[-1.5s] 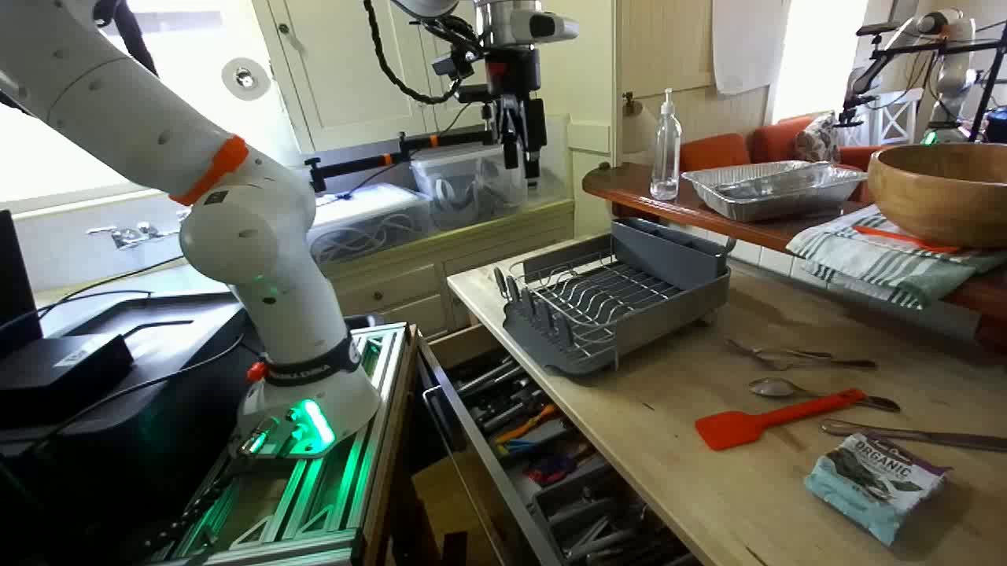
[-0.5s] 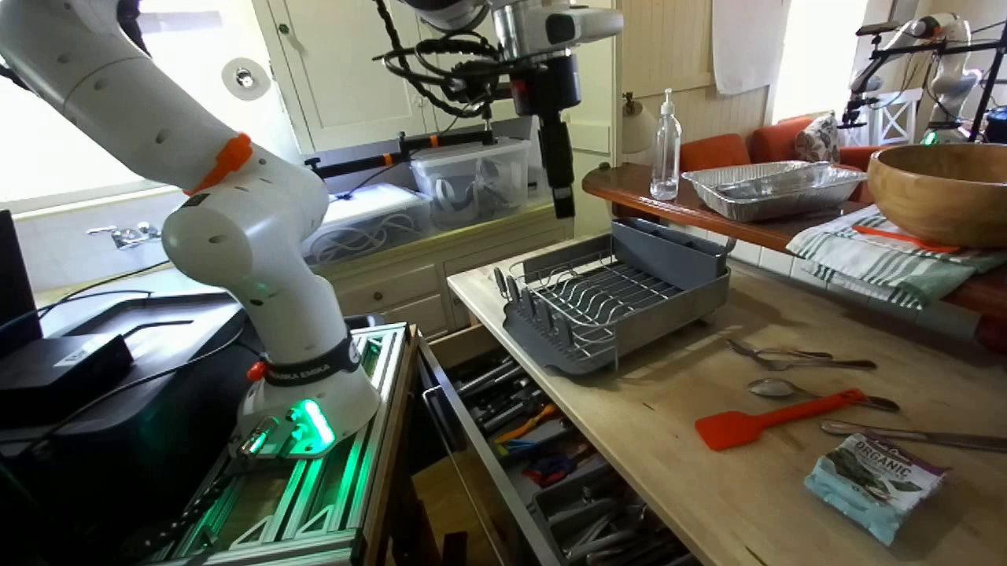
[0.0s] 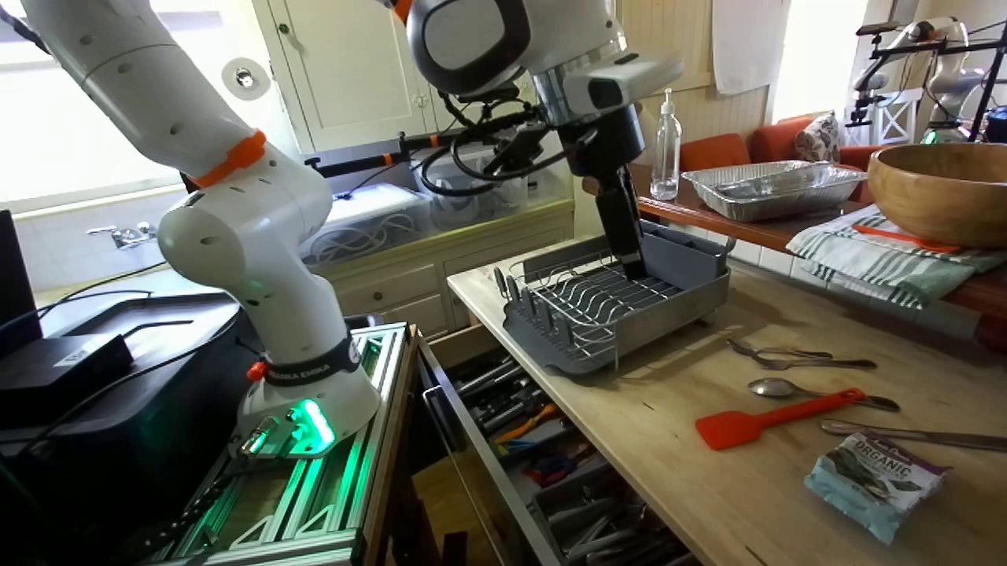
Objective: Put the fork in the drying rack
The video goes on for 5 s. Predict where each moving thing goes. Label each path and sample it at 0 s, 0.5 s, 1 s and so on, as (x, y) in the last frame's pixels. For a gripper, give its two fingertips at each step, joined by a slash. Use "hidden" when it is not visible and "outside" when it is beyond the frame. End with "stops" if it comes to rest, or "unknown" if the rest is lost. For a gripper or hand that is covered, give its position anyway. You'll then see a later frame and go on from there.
gripper: (638, 277)/(633, 242) (669, 302)/(656, 267) (674, 302)/(660, 267) (743, 312)/(712, 278) (801, 341)/(767, 302) (817, 344)/(794, 303) (815, 352)/(797, 309) (800, 362)/(784, 320) (792, 372)/(773, 330) (799, 376)/(776, 334) (810, 383)/(784, 342)

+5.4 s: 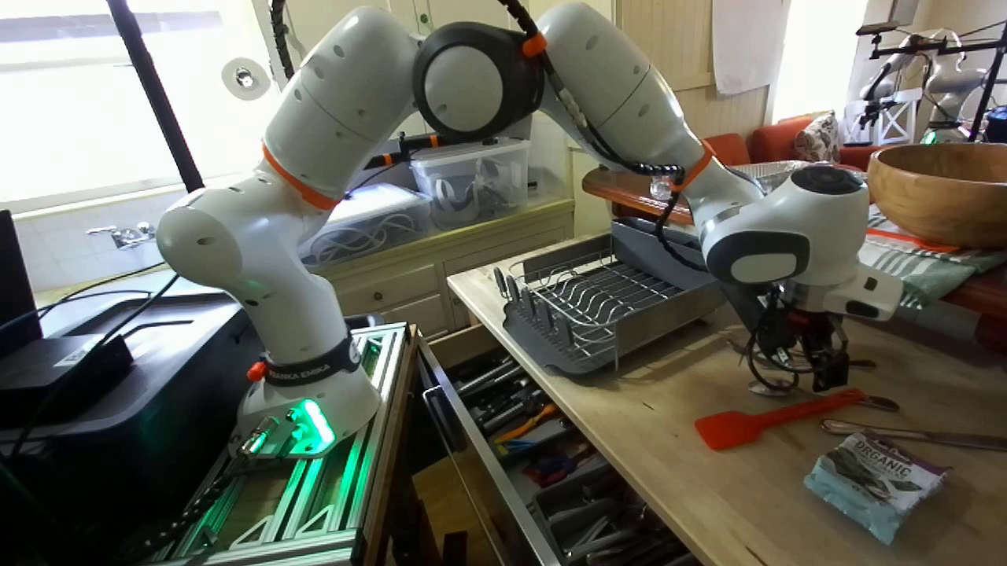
silver fork: (813, 362) (813, 362) (813, 362) (819, 364) (824, 367) (830, 370) (832, 371) (831, 371) (830, 367) (822, 340) (801, 302)
gripper: (819, 389)/(788, 349) (827, 393)/(792, 354) (832, 389)/(796, 351) (829, 387)/(803, 361) (826, 378)/(814, 366) (833, 390)/(805, 361) (836, 394)/(804, 361) (833, 387)/(823, 376) (823, 377)/(819, 373) (825, 347)/(820, 344) (799, 310)/(793, 308)

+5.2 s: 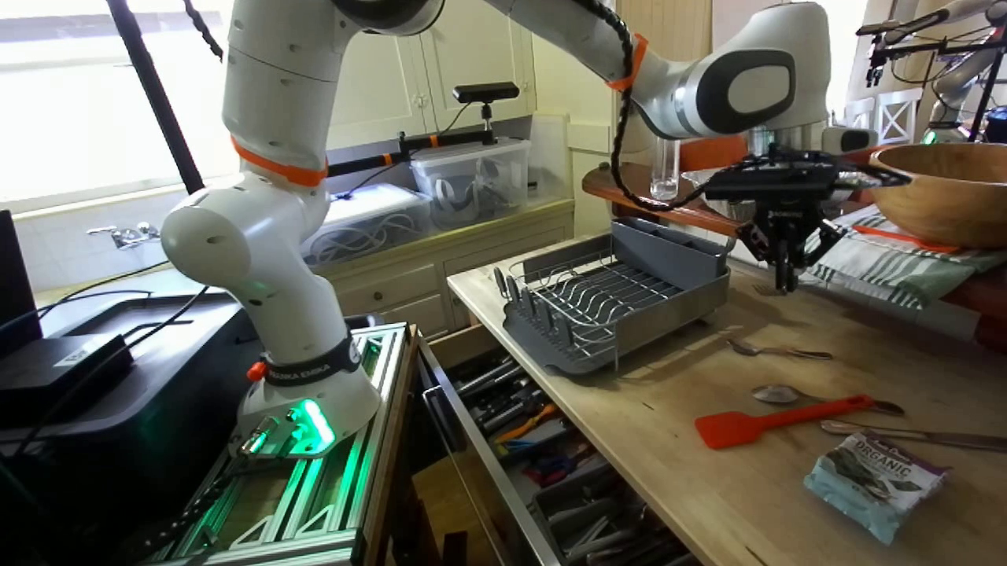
silver fork: (790, 286) (771, 238) (749, 225) (738, 218) (736, 214) (734, 212) (733, 211) (736, 213) (734, 219) (728, 224) (725, 230)
gripper: (791, 292)/(785, 291) (778, 247)/(771, 247) (761, 226)/(755, 227) (746, 216)/(741, 218) (743, 210)/(738, 211) (739, 209)/(735, 210) (737, 208)/(733, 209) (740, 213)/(737, 214) (737, 216)/(735, 217) (732, 219)/(729, 221) (730, 225)/(727, 227)

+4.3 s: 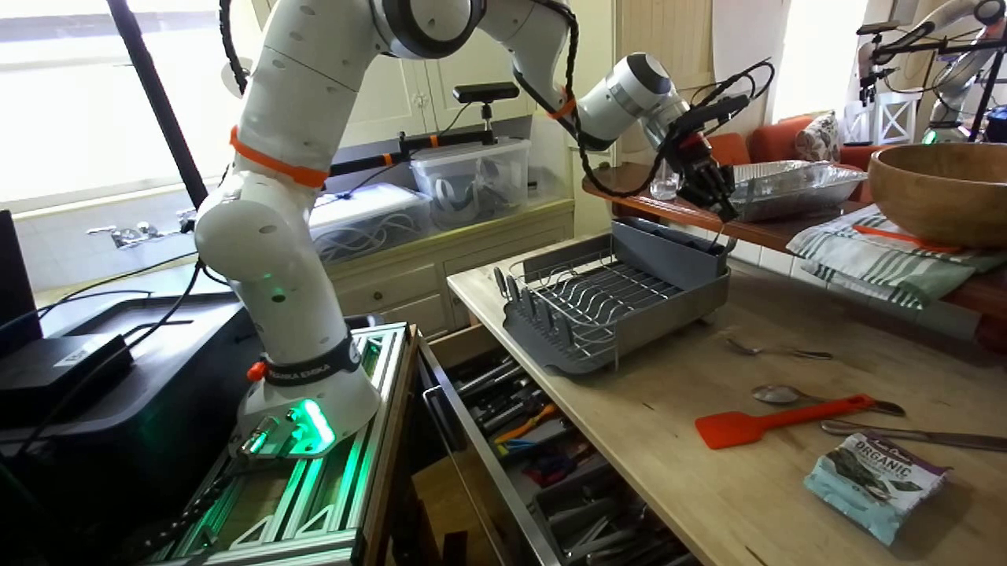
silver fork: (730, 222) (727, 228) (723, 233) (720, 239) (719, 243) (721, 248) stops
gripper: (735, 218)/(732, 219) (730, 221)/(727, 223) (729, 230)/(725, 231) (726, 234)/(723, 236) (725, 237)/(720, 240) (734, 228)/(710, 241) (736, 203)/(697, 225) (740, 180)/(693, 202) (735, 164)/(685, 184) (728, 161)/(684, 175) (733, 158)/(697, 163)

